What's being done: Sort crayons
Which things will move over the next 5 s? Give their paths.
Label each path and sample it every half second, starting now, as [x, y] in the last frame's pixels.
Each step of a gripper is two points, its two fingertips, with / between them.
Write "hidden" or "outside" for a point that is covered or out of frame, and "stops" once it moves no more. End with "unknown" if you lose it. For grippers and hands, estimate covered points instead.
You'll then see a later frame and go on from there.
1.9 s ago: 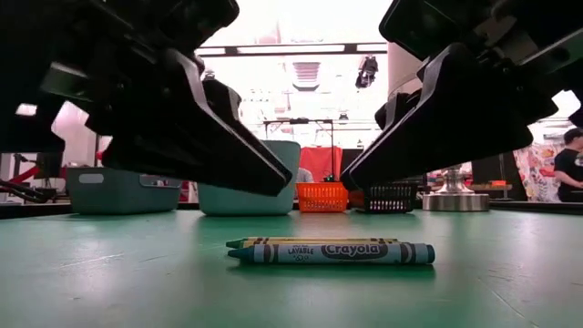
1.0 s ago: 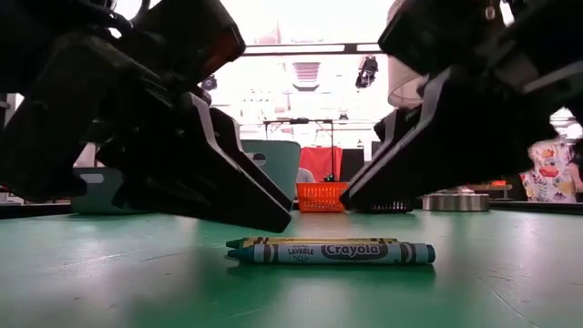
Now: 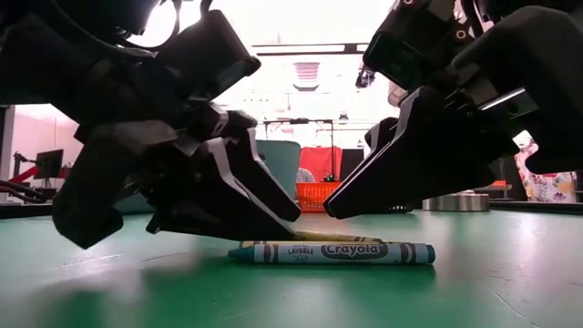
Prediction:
green crayon with yellowish wrapper: [317, 239] [319, 239] [297, 191] [258, 118] hidden hidden hidden hidden hidden hidden hidden
robot's left gripper: [289, 219]/[283, 241] [300, 234]/[291, 248] [288, 217]/[288, 217] [254, 84]/[254, 84] [237, 125]/[237, 125] [235, 158]/[235, 158] [238, 155]/[239, 158] [266, 90]/[270, 90] outside outside outside
robot's right gripper: [335, 211]/[330, 211] [335, 211]/[330, 211] [348, 170]/[341, 171] [362, 49]/[356, 62] [358, 48]/[353, 57] [356, 56]/[353, 62] [357, 57]/[354, 64] [361, 58]/[358, 69] [372, 115]/[369, 126] [358, 132]/[354, 145] [372, 207]/[368, 206]

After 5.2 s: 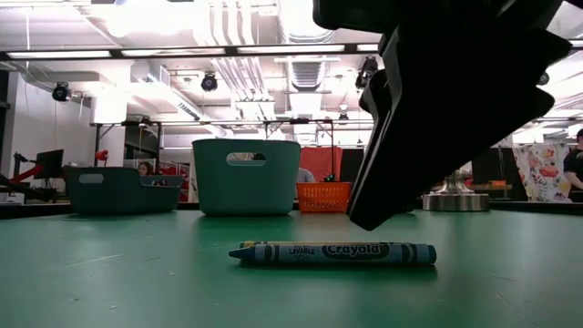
blue crayon: [332, 253] [332, 253] [332, 253] [336, 258] [353, 279] [365, 296] [364, 297] [371, 297] [367, 297] [363, 297] [362, 297]
green crayon with yellowish wrapper: [324, 248] [324, 248] [324, 248] [324, 246] [320, 239] [317, 205] [302, 90] [248, 71] [247, 90] [246, 108] hidden
robot's left gripper: outside [165, 45]/[160, 45] [176, 45]/[173, 45] [177, 42]/[175, 42] [182, 43]/[180, 42] [188, 31]/[187, 29] outside [173, 18]/[176, 15] [163, 29]/[167, 27] stops
robot's right gripper: [363, 221]/[359, 217] [347, 221]/[344, 214] [344, 220]/[342, 214] [352, 239]/[349, 229] [349, 274]/[346, 258] [320, 211]/[320, 211] [312, 92]/[312, 92] [252, 76]/[252, 76] [257, 94]/[257, 94] [253, 105]/[253, 105] [241, 117]/[249, 119]

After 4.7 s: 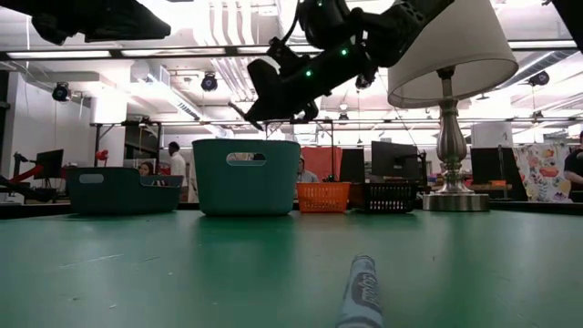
robot's left gripper: [163, 33]/[168, 30] [165, 35]/[169, 32] [185, 4]/outside [184, 17]/outside [181, 77]/[202, 58] [257, 171]/[343, 150] [282, 207]/[366, 199] [295, 272]/[364, 282] [305, 227]/[307, 227] outside outside
robot's right gripper: [249, 117]/[250, 117] [237, 98]/[247, 103] [299, 18]/[300, 33] outside outside outside outside outside outside outside/[549, 32] [419, 7]/[397, 26]

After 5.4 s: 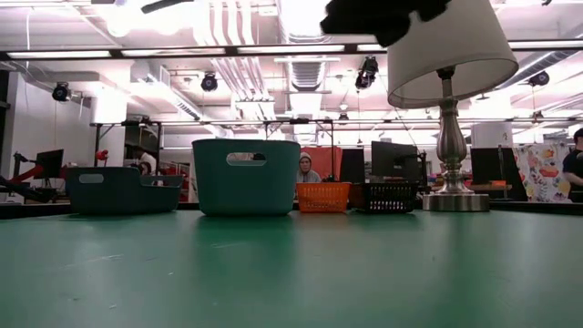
blue crayon: [168, 4] hidden hidden hidden hidden hidden hidden [302, 57] [310, 106] hidden hidden
robot's left gripper: outside [176, 14]/[176, 14] outside outside outside outside outside outside outside outside outside
robot's right gripper: [329, 13]/[324, 26] [295, 71]/[299, 76] [291, 55]/[292, 67] outside outside outside outside [289, 33]/[290, 34] [304, 114]/[304, 114] [315, 156]/[318, 156] [308, 145]/[312, 145]

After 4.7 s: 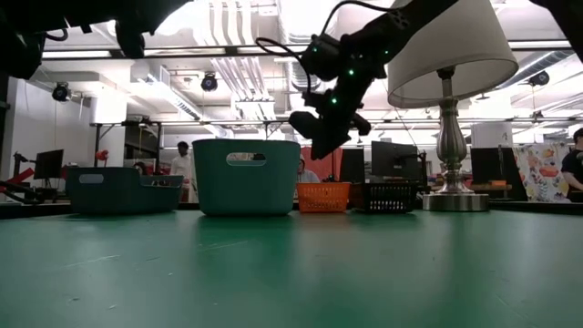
robot's left gripper: outside outside outside [170, 6]/[170, 6] [146, 18]/[146, 18] [137, 33]/[137, 33] [146, 69]/[146, 69] [147, 77]/[147, 77] [148, 95]/[148, 95] [143, 103]/[143, 103] [143, 103]/[143, 103]
robot's right gripper: [315, 158]/[320, 157] [295, 126]/[299, 126] [288, 81]/[290, 82] [342, 60]/[343, 62] [387, 46]/[387, 49] [425, 44]/[424, 47] [450, 53]/[448, 56] [450, 98]/[448, 100] [449, 102]/[447, 104] stops

